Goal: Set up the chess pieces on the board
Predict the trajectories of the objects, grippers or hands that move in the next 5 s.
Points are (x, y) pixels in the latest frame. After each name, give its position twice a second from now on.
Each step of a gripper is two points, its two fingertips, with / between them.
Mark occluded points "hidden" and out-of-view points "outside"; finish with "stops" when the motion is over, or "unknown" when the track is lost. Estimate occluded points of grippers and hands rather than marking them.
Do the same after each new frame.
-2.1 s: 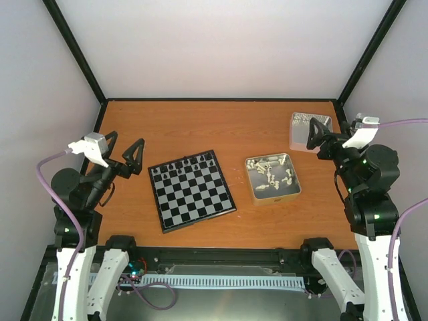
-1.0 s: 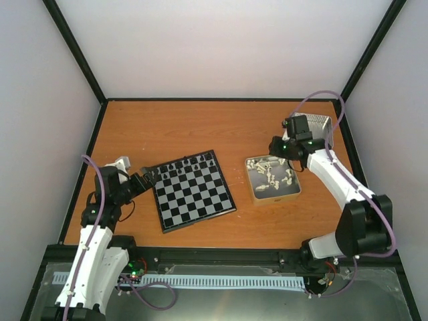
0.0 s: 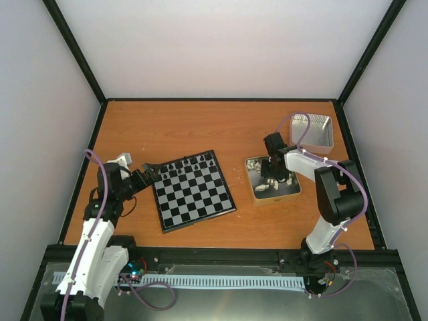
white chess king: hidden hidden hidden hidden (231, 163) (218, 159) (211, 156) (207, 158) (200, 163) (185, 195) (188, 206)
left gripper: (146, 164)/(160, 166) (146, 164)/(160, 166) (146, 164)/(160, 166) (165, 166)/(176, 169) (197, 170)/(203, 175) (207, 162)/(211, 166) (206, 159)/(210, 162) (203, 160)/(206, 163) (198, 164)/(200, 166) (184, 194)/(185, 197) (187, 204)/(186, 207)
right gripper: (263, 175)/(268, 170) (264, 175)/(269, 171) (264, 175)/(268, 172) (254, 171)/(256, 168) (237, 163)/(236, 158) (218, 159)/(216, 154) (211, 158)/(210, 152) (213, 163)/(209, 153) (216, 173)/(211, 159) (230, 169)/(229, 163) (238, 171)/(237, 165)

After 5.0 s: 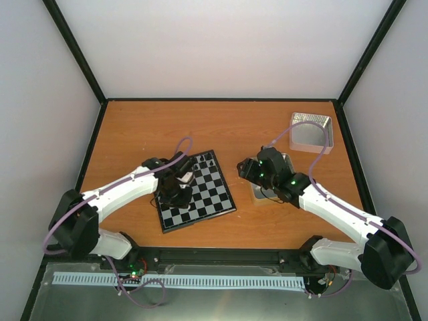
white chess king: (188, 207) (193, 210) (193, 212) stops
left gripper: (187, 205)/(187, 208) (193, 208)/(192, 211) (194, 210)/(191, 213) (195, 212)/(191, 214) (195, 205)/(191, 208) (193, 187)/(192, 191) (190, 169)/(194, 173) (191, 169)/(195, 173) (196, 169)/(199, 173) (219, 167)/(223, 171) (246, 167)/(250, 171)
right gripper: (239, 171)/(237, 165) (240, 175)/(239, 168) (240, 175)/(239, 169) (240, 175)/(239, 169) (244, 175)/(243, 169) (253, 177)/(254, 172) (262, 179)/(265, 174) (263, 181)/(269, 179) (261, 176)/(265, 174) (257, 169)/(256, 165) (255, 169)/(253, 165)

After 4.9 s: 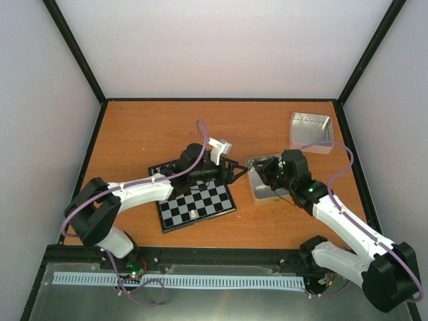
white chess bishop: (253, 169) hidden hidden (251, 177) (244, 175) (241, 178) (240, 174) (237, 172) (205, 178) (185, 182) (189, 186)
white chess pawn: hidden hidden hidden (256, 175) (248, 174) (247, 178) (244, 175) (246, 178) (231, 185) hidden hidden
left gripper: (245, 167)/(248, 170) (253, 169)/(255, 174) (252, 169)/(253, 172) (249, 174)/(250, 177) (241, 175)/(241, 178) (237, 177)/(237, 180) (237, 174)/(238, 177) (234, 172)/(235, 175) (203, 176)/(203, 180) (184, 181)/(185, 185) (187, 185)/(188, 189)
right gripper: (255, 169)/(253, 165) (255, 169)/(253, 164) (257, 172)/(253, 164) (255, 167)/(250, 160) (249, 171)/(246, 165) (249, 175)/(247, 168) (247, 175)/(246, 172) (247, 176)/(245, 173) (230, 185)/(228, 180) (220, 203)/(218, 198) (215, 200)/(213, 196)

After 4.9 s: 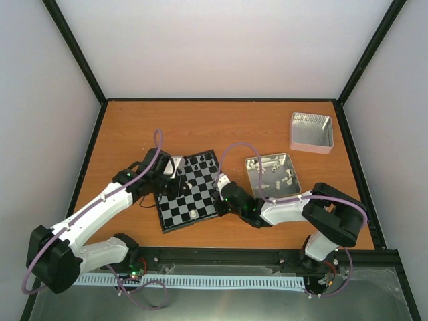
white chess bishop: (189, 185) (189, 188) (182, 201) (181, 218) (184, 219) stops
left gripper: (187, 184)/(188, 188) (187, 187)/(188, 191) (181, 199)/(181, 203) (181, 216)/(179, 219) (184, 217)/(182, 221) (186, 216)/(183, 219) (188, 212)/(181, 214) (186, 214)/(182, 216) (183, 200)/(182, 204) (181, 185)/(181, 190) (178, 169)/(181, 176)
right gripper: (215, 200)/(213, 195) (215, 201)/(212, 196) (215, 197)/(210, 188) (218, 198)/(214, 187) (221, 198)/(219, 187) (221, 198)/(219, 187) (221, 198)/(219, 187) (221, 198)/(219, 187) (232, 191)/(231, 180) (244, 184)/(244, 171) (255, 177)/(257, 163)

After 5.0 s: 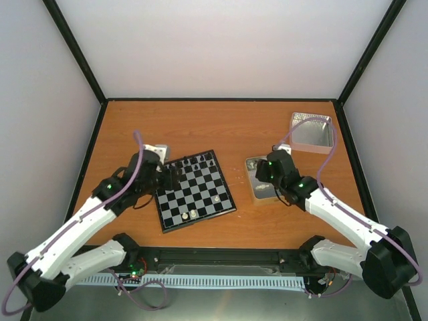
white chess pawn: hidden (261, 171) hidden hidden hidden hidden hidden (229, 165) (219, 169) hidden (199, 179)
left gripper: (178, 168)/(181, 175) (159, 162)/(162, 174) (157, 161)/(160, 174) (158, 161)/(161, 174) (159, 161)/(162, 173) (159, 161)/(164, 171) (164, 162)/(168, 170) (194, 161)/(199, 167) (209, 163)/(213, 167) (213, 167)/(215, 170) (202, 174)/(202, 178)
right gripper: (256, 176)/(258, 162) (261, 180)/(264, 167) (259, 178)/(261, 166) (258, 174)/(259, 165) (258, 174)/(259, 167) (258, 174)/(258, 169) (259, 173)/(259, 169) (238, 170)/(239, 166) (219, 172)/(221, 169) (213, 175)/(215, 171) (214, 179)/(220, 170)

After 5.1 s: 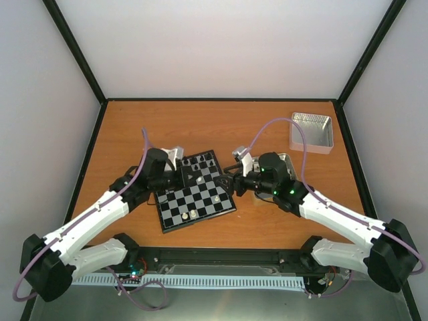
white chess pawn: (199, 179) hidden hidden hidden (168, 212) stops
white chess rook: hidden hidden hidden hidden hidden (257, 166) hidden hidden (251, 159) (220, 172) (215, 179)
left gripper: (197, 177)/(197, 181) (175, 203)/(172, 206) (171, 211)/(166, 213) (172, 209)/(165, 211) (173, 193)/(167, 198) (174, 169)/(173, 181) (177, 170)/(176, 180) (181, 168)/(182, 178) (193, 165)/(195, 172) (211, 164)/(214, 169) (212, 172)/(215, 177)
right gripper: (215, 181)/(222, 169) (219, 178)/(230, 170) (222, 176)/(233, 169) (226, 177)/(234, 169) (243, 178)/(242, 166) (257, 175)/(258, 163) (257, 172)/(257, 164) (259, 168)/(260, 161) (251, 165)/(253, 162) (221, 178)/(223, 174) (215, 183)/(217, 177)

